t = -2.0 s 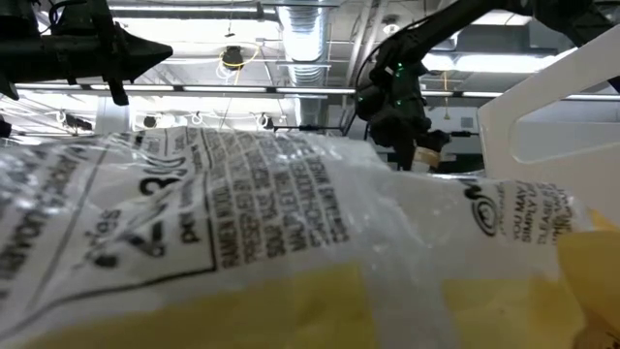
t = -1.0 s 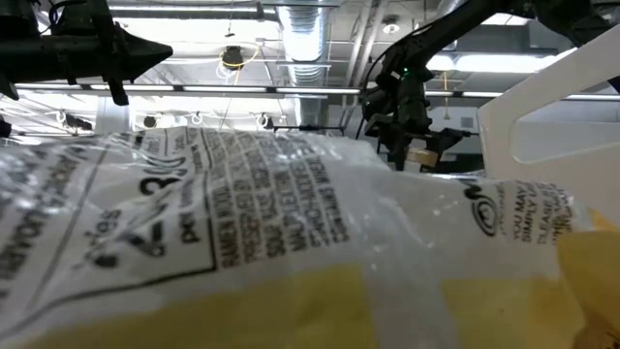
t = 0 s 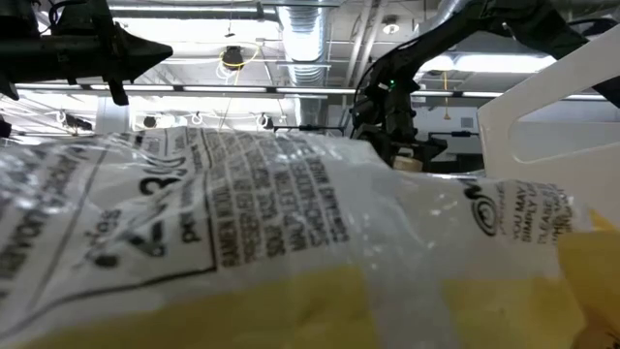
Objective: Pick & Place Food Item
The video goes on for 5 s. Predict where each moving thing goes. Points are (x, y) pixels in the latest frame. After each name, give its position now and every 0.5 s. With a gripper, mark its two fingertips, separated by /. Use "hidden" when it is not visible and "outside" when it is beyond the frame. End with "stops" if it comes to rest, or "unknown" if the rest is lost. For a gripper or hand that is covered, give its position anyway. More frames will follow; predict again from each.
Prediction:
robot's right gripper: (389, 174)/(416, 179) (394, 176)/(420, 178) (398, 174)/(425, 176) (394, 175)/(421, 177) (396, 177)/(423, 178) (391, 177)/(421, 178) (391, 164)/(421, 167) (393, 146)/(422, 150) (373, 104)/(399, 109) (332, 39)/(351, 50) (273, 8)/(285, 27)

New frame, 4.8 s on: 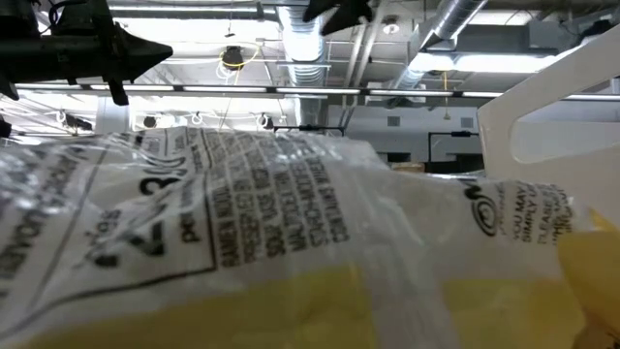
robot's left gripper: (173, 52)/(173, 52) (173, 52)/(173, 52) (173, 52)/(173, 52) (173, 52)/(173, 52) (173, 52)/(173, 52) (172, 52)/(172, 52) (172, 52)/(172, 52) (172, 52)/(172, 52) (173, 52)/(173, 52) (167, 36)/(167, 36) (180, 31)/(180, 31)
robot's right gripper: (305, 17)/(320, 30) (242, 8)/(252, 29) (250, 37)/(260, 56) (322, 43)/(325, 63) (386, 29)/(385, 53) (401, 55)/(401, 76) (400, 47)/(400, 70) (427, 30)/(425, 39) (437, 38)/(437, 38) (440, 17)/(440, 17) (431, 22)/(431, 22)

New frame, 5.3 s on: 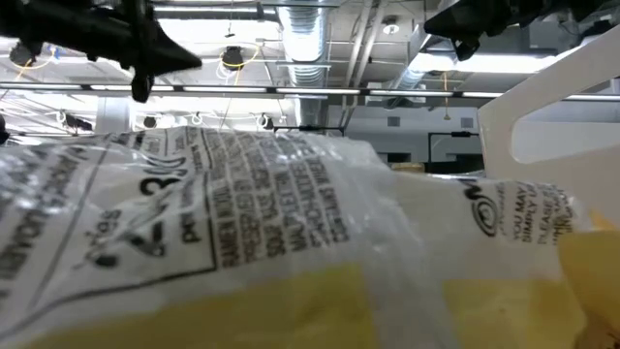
robot's left gripper: (203, 67)/(203, 67) (168, 123)/(168, 123) (122, 151)/(122, 151) (111, 166)/(115, 164) (113, 170)/(125, 166) (112, 189)/(124, 185) (116, 200)/(127, 196) (123, 198)/(125, 197) (130, 193)/(130, 193) (145, 165)/(145, 165) (121, 182)/(121, 182)
robot's right gripper: (425, 27)/(425, 28) (429, 38)/(428, 38) (429, 35)/(428, 36) (429, 37)/(429, 38) (425, 47)/(425, 47) stops

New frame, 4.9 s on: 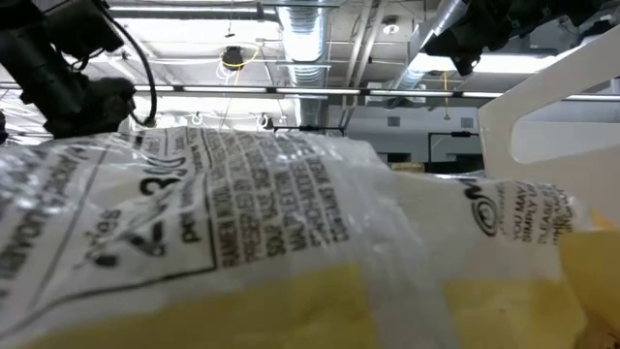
robot's left gripper: (125, 177)/(125, 177) (125, 191)/(128, 189) (124, 195)/(138, 188) (128, 193)/(139, 187) (131, 208)/(142, 199) (136, 209)/(144, 203) (140, 206)/(141, 206) (162, 186)/(162, 185) (194, 136)/(194, 136) (210, 58)/(210, 58) (215, 72)/(215, 72)

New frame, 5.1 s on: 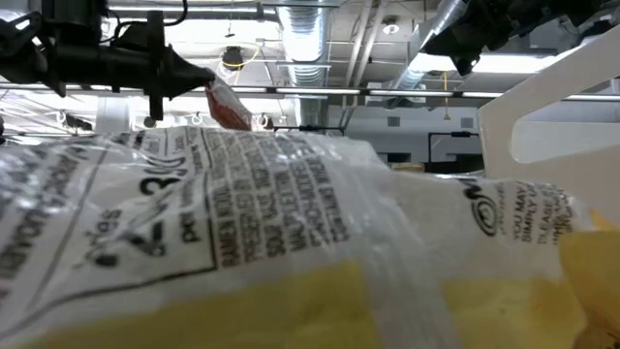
red and white food packet: (229, 108) (226, 126) hidden hidden hidden hidden hidden hidden hidden hidden hidden
robot's left gripper: (214, 78)/(214, 77) (210, 119)/(210, 119) (223, 136)/(223, 136) (226, 149)/(226, 149) (228, 152)/(228, 152) (231, 151)/(233, 150) (233, 151)/(236, 147) (231, 161)/(234, 155) (228, 138)/(231, 129) (216, 117)/(220, 115) (205, 144)/(205, 144)

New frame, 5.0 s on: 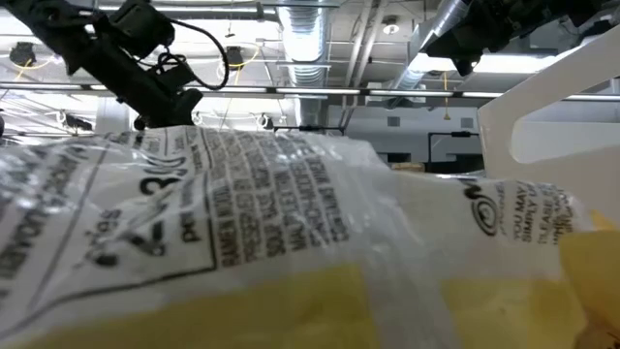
robot's left gripper: (204, 144)/(204, 144) (185, 161)/(185, 161) (187, 189)/(187, 189) (192, 197)/(192, 197) (205, 194)/(205, 194) (212, 191)/(212, 191) (216, 165)/(216, 165) (222, 89)/(222, 89) (179, 22)/(179, 22) (105, 7)/(105, 7) (122, 78)/(122, 78)

